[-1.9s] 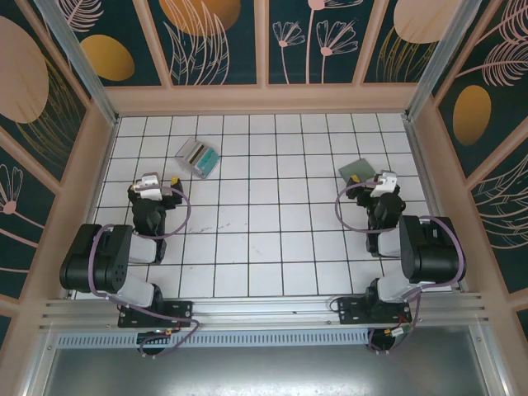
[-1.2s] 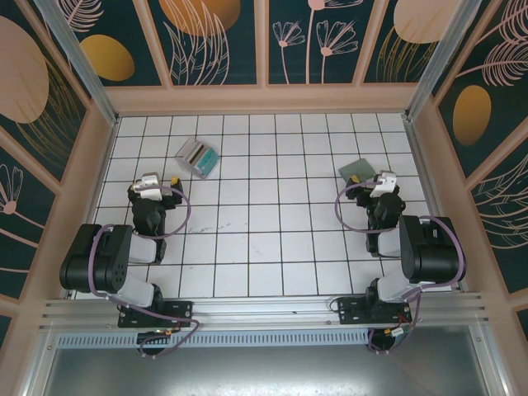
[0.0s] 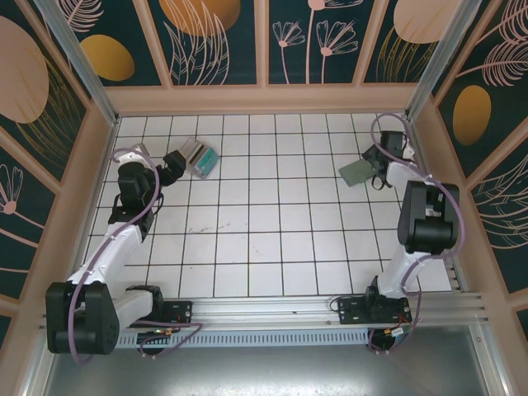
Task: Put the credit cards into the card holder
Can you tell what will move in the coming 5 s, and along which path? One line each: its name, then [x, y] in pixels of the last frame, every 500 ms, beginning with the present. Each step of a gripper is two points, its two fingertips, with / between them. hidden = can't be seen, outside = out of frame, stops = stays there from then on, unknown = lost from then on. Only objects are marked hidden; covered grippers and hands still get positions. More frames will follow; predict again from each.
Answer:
green card holder wallet: [357, 172] [353, 173] [343, 179] [331, 187] [320, 194] [302, 202] [293, 206] [290, 207] [287, 207] [286, 207] [290, 205]
robot's left gripper: [155, 166]/[177, 154] [163, 170]/[184, 159] [182, 179]/[198, 172] [243, 186]/[252, 182] [275, 191]/[282, 186] [279, 196]/[285, 192] [276, 199]/[284, 195] [274, 203]/[283, 198] [271, 211]/[281, 205] [276, 211]/[277, 210] [281, 206]/[281, 206]
robot's right gripper: [373, 156]/[390, 174] [358, 153]/[375, 165] [310, 160]/[327, 166] [320, 158]/[339, 165] [317, 187]/[331, 191] [306, 195]/[313, 198] [299, 199]/[304, 201] [297, 198]/[301, 201] [296, 200]/[298, 202] [294, 199]/[296, 201] [297, 190]/[307, 191]

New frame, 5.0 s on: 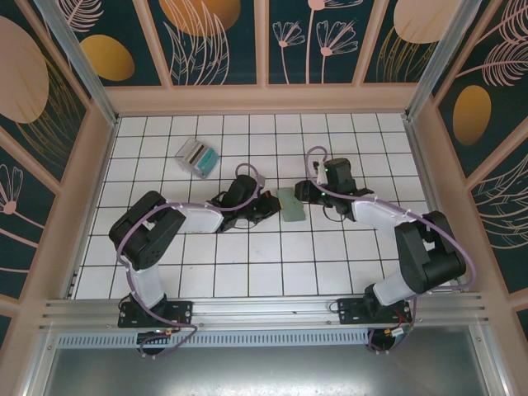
green card holder wallet: [290, 205] [290, 204] [289, 204] [289, 204] [288, 203] [285, 204] [284, 204] [277, 208] [268, 212] stops
robot's left gripper: [281, 206]/[282, 206] [281, 204]/[282, 203] [281, 202]/[281, 201] [278, 201]/[279, 201] [278, 202]/[278, 202] [277, 203]/[278, 203] [275, 204]/[277, 203] [249, 204]/[259, 199] [250, 202]/[260, 197] [250, 206]/[259, 201] [248, 207]/[255, 204]
robot's right gripper: [297, 190]/[307, 191] [291, 196]/[301, 195] [290, 197]/[299, 197] [296, 202]/[300, 202] [287, 198]/[295, 198] [287, 202]/[293, 202] [299, 199]/[299, 199] [286, 195]/[287, 195] [277, 200]/[277, 200] [277, 201]/[277, 201] [275, 196]/[275, 196]

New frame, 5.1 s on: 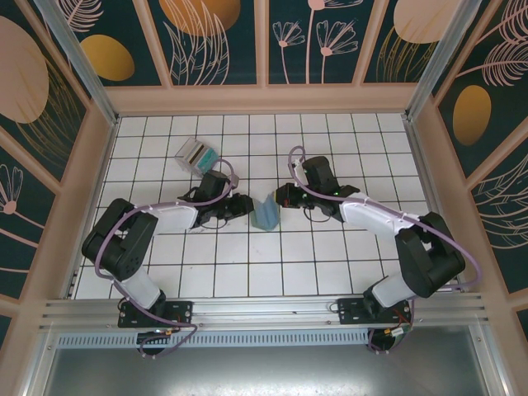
robot's left gripper: [248, 208]/[253, 206] [247, 209]/[250, 208] [246, 209]/[249, 208] [236, 207]/[244, 202] [208, 196]/[216, 189] [188, 173]/[199, 166] [165, 161]/[188, 149] [158, 130]/[187, 123] [169, 138]/[190, 133] [174, 139]/[186, 135] [179, 144]/[185, 142]
robot's right gripper: [275, 197]/[276, 197] [285, 199]/[296, 200] [268, 203]/[275, 203] [261, 217]/[273, 216] [254, 219]/[271, 216] [254, 213]/[272, 209] [254, 220]/[275, 216] [264, 196]/[287, 196] [276, 193]/[297, 196] stops

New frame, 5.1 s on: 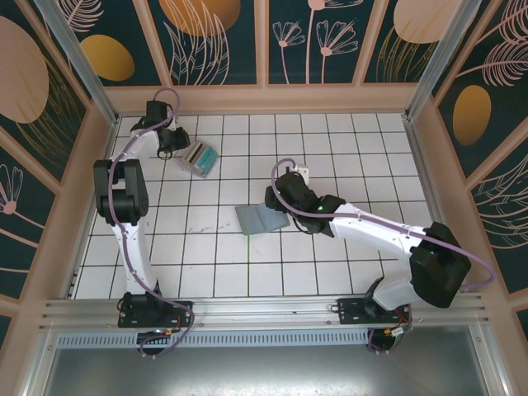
clear box of cards: [197, 158] [200, 158] [202, 158] [203, 159] [230, 163] [261, 162] [268, 162] [270, 162] [271, 162] [275, 162] [280, 162]
gold credit card with black stripe: [194, 153] [197, 153] [200, 153] [199, 154] [225, 158] [257, 157] hidden hidden hidden hidden hidden
robot's left gripper: [180, 144]/[185, 142] [181, 145]/[185, 144] [184, 152]/[186, 151] [186, 162]/[187, 162] [212, 166]/[212, 166] [249, 163]/[249, 162] [249, 159]/[255, 156] [225, 152]/[233, 148] [203, 177]/[211, 173] [202, 184]/[211, 180] [203, 185]/[211, 181]
robot's right gripper: [272, 192]/[293, 194] [271, 191]/[292, 193] [268, 191]/[289, 193] [266, 191]/[286, 193] [274, 189]/[294, 191] [301, 175]/[320, 180] [296, 168]/[314, 173] [265, 153]/[287, 155] [264, 157]/[285, 155] [271, 157]/[291, 154] [275, 152]/[294, 150]

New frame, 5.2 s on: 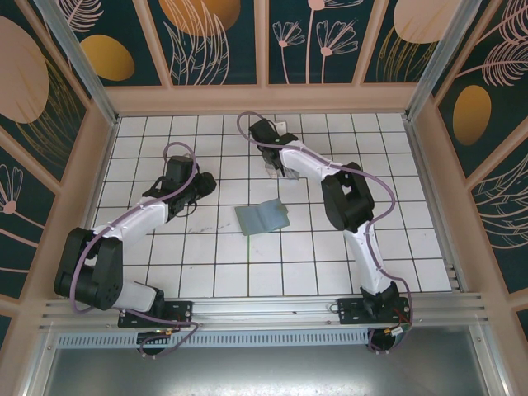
clear box of cards: [281, 163] [284, 163] [288, 163] stops
gold credit card with black stripe: hidden hidden hidden hidden hidden hidden [278, 212] [273, 218] [269, 220] [266, 219] [265, 217]
robot's left gripper: [203, 185]/[211, 181] [206, 188]/[213, 185] [207, 188]/[214, 185] [208, 189]/[215, 186] [215, 188]/[222, 185] [227, 209]/[233, 206] [236, 214]/[237, 214] stops
robot's right gripper: [279, 152]/[294, 149] [281, 150]/[293, 148] [282, 147]/[290, 145] [286, 147]/[287, 146] [285, 135]/[286, 135] [283, 176]/[283, 176] [277, 204]/[277, 204] [271, 211]/[272, 212] [270, 213]/[270, 213] [269, 212]/[269, 212] [267, 210]/[267, 210]

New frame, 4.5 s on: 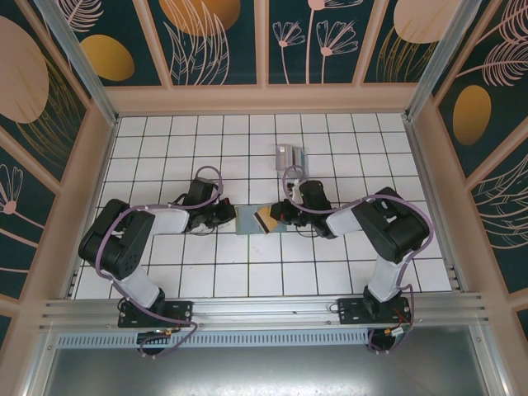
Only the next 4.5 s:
gold credit card with black stripe: [266, 219] [265, 217] [264, 216] [263, 215] [260, 217] [260, 218] stops
robot's right gripper: [269, 212]/[269, 212] [267, 210]/[267, 210] [264, 212]/[264, 212] [265, 209]/[265, 209] [261, 211]/[261, 211] [257, 210]/[264, 214] [257, 213]/[262, 215] [249, 210]/[256, 213] [250, 211]/[259, 215] [253, 210]/[265, 214]

